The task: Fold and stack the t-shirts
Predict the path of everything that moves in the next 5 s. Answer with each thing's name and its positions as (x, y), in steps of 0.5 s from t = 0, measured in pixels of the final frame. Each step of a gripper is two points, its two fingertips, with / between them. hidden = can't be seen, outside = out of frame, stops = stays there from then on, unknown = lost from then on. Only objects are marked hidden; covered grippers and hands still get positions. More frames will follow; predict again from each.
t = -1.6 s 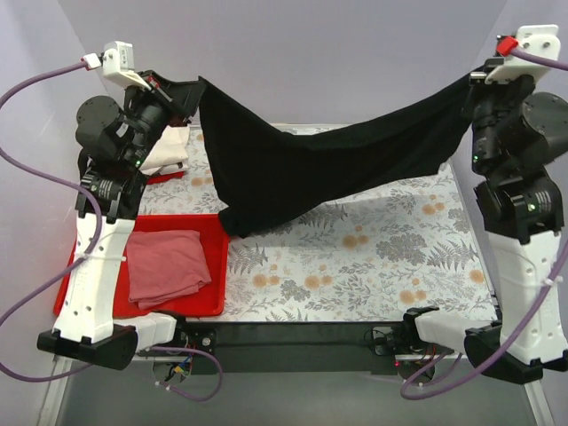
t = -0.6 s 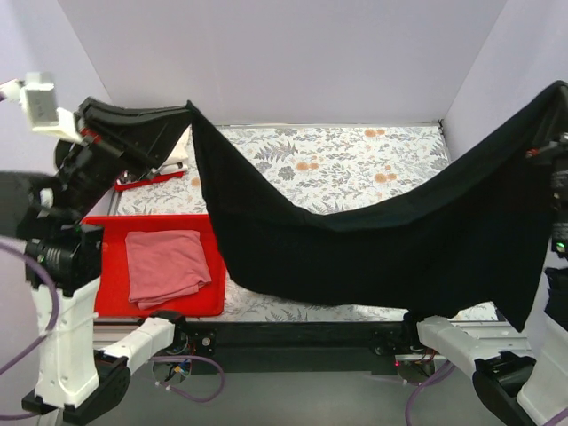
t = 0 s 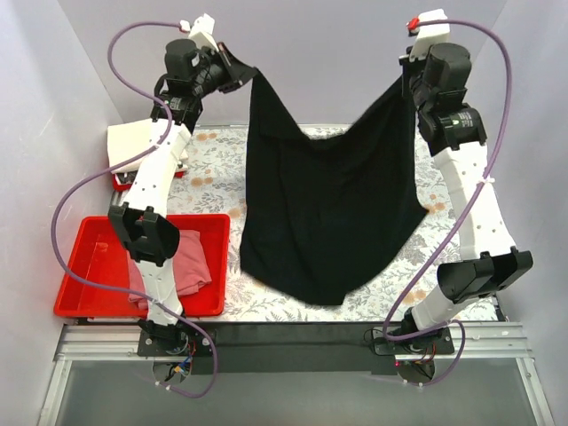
black t-shirt: (330, 202) (351, 198) (373, 193) (310, 249) (315, 241) (323, 231) stops
robot's left gripper: (256, 69)/(256, 69) (193, 11)/(193, 11) (130, 70)/(130, 70) (218, 54)/(218, 54) (266, 134)/(266, 134) (260, 119)/(264, 117) (249, 129)/(271, 120) (291, 187)/(313, 181) (277, 184)/(296, 174) (273, 184)/(292, 176) (272, 186)/(291, 178)
robot's right gripper: (413, 67)/(413, 67) (499, 21)/(499, 21) outside (480, 104)/(480, 104) (420, 143)/(420, 143) (404, 136)/(404, 136) (401, 143)/(421, 144) (392, 194)/(411, 195) (382, 197)/(400, 198) (360, 148)/(375, 147) (357, 163)/(366, 163)

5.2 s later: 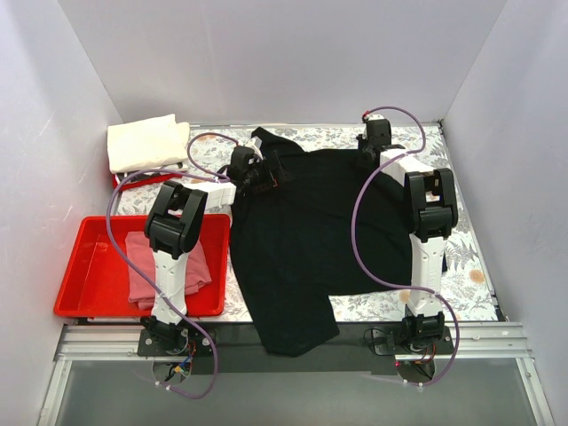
robot's right gripper: (361, 160)/(363, 160) (361, 159)/(361, 159) (361, 157)/(366, 158) (355, 156)/(361, 157) (357, 158)/(357, 158) (370, 162)/(370, 162) (378, 142)/(382, 142) (361, 156)/(367, 158) (356, 157)/(364, 159) (353, 158)/(356, 159) (353, 161)/(353, 161)

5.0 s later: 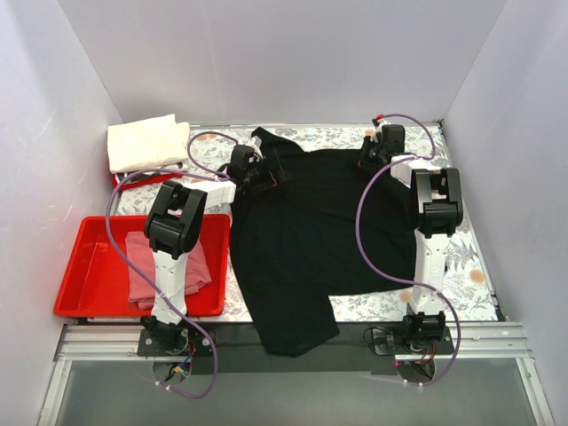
black t-shirt: (321, 230) (323, 229) (324, 228) (324, 228) (324, 227) (323, 226) (323, 224) (323, 224) (327, 222) stops
robot's left gripper: (272, 186)/(292, 178) (268, 186)/(287, 177) (267, 186)/(286, 177) (265, 170)/(287, 163) (299, 201)/(322, 201) (286, 204)/(307, 200) (269, 197)/(287, 190) (268, 198)/(285, 191) (274, 192)/(291, 185) (283, 194)/(302, 188) (280, 197)/(303, 193)
robot's right gripper: (354, 161)/(354, 161) (397, 134)/(397, 134) (419, 129)/(419, 129) (415, 147)/(436, 154) (428, 210)/(447, 221) (441, 224)/(460, 237) (438, 223)/(454, 235) (438, 234)/(438, 235) (453, 239)/(453, 239) (445, 228)/(457, 236) (407, 216)/(418, 221)

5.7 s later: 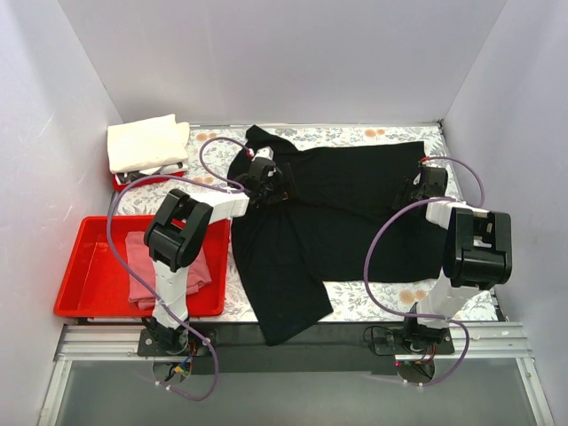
black t-shirt: (328, 220) (327, 204) (325, 199) (325, 199) (325, 199) (325, 199) (325, 199) (325, 198) (330, 191) (330, 189) (325, 181)
robot's left gripper: (272, 197)/(295, 191) (267, 177)/(289, 170) (261, 178)/(285, 174) (251, 235)/(280, 229) (251, 291)/(282, 288) (253, 299)/(279, 297) (265, 297)/(280, 296) (268, 296)/(268, 296) (270, 239)/(270, 239) (259, 205)/(259, 205) (246, 191)/(246, 191)
robot's right gripper: (396, 205)/(407, 209) (395, 182)/(406, 186) (387, 179)/(400, 182) (395, 186)/(411, 189) (397, 196)/(415, 199) (396, 197)/(414, 200) (396, 200)/(414, 203) (396, 200)/(414, 203) (409, 209)/(429, 215) (409, 235)/(424, 242) (411, 220)/(411, 220)

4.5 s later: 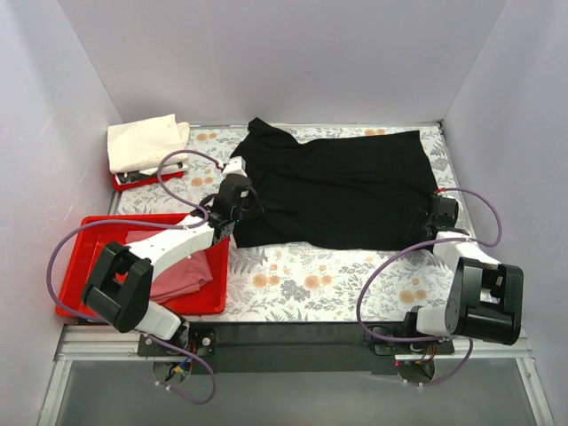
robot's left gripper: (259, 203)/(259, 203) (245, 190)/(245, 190) (244, 190)/(244, 190) (245, 191)/(245, 191) (245, 191)/(245, 191) (245, 191)/(245, 191) (245, 191)/(245, 191) (245, 191)/(245, 191) (243, 191)/(243, 191) (246, 210)/(246, 210) (254, 244)/(254, 244)
robot's right gripper: (410, 236)/(422, 242) (409, 216)/(409, 216) (390, 203)/(401, 205) (397, 207)/(408, 209) (394, 198)/(403, 200) (400, 201)/(403, 202) (395, 204)/(402, 205) (399, 204)/(399, 204) (420, 203)/(420, 203) (446, 212)/(446, 212) (462, 224)/(462, 224)

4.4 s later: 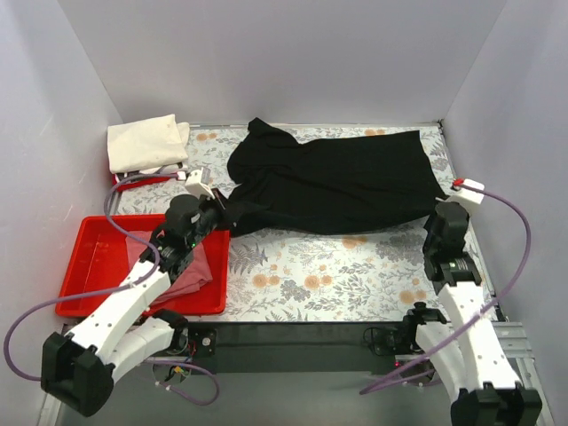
black t-shirt: (328, 181) (329, 191) (331, 201) (332, 204) (335, 199) (336, 195) stops
robot's left gripper: (244, 207)/(244, 207) (254, 243)/(254, 243) (255, 240)/(255, 240) (264, 200)/(264, 200) (265, 173)/(265, 173) (266, 165)/(266, 165) (257, 165)/(257, 165) (262, 152)/(262, 152) (255, 152)/(278, 152) (256, 173)/(281, 172) (259, 209)/(284, 208)
robot's right gripper: (445, 211)/(445, 211) (461, 224)/(461, 224) (459, 223)/(459, 223) (442, 218)/(442, 218) (440, 219)/(440, 219) (450, 222)/(450, 222) (456, 225)/(456, 225) (453, 220)/(453, 220) (445, 216)/(456, 222) (444, 217)/(462, 229) (438, 241)/(453, 251)

